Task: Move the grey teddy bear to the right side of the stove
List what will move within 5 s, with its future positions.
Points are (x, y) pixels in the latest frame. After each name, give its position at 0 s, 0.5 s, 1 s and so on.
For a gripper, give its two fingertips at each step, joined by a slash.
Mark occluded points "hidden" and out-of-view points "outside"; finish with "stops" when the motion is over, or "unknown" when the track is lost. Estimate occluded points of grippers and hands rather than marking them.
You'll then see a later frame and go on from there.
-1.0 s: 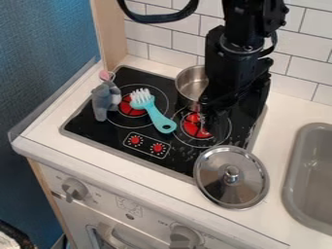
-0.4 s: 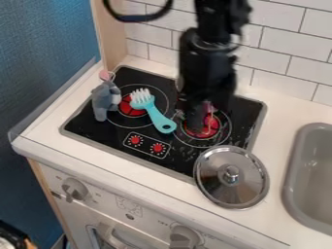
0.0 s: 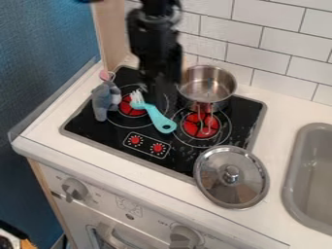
grey teddy bear: (106, 97) (106, 97) (105, 93) (107, 92) (108, 92) (128, 96) (183, 98) (245, 115) (264, 129) (259, 131) (261, 134)
teal scrub brush: (151, 110) (151, 110) (151, 110) (151, 110) (151, 110) (156, 110) stops
black robot gripper: (154, 108)/(169, 91) (109, 95)/(119, 82) (103, 104)/(109, 94) (105, 102)/(111, 93) (106, 101)/(112, 93) (126, 103)/(131, 94) (180, 104)/(186, 94) (241, 122)/(249, 112) (259, 136)/(267, 126) (253, 138)/(264, 126) (248, 140)/(270, 123)

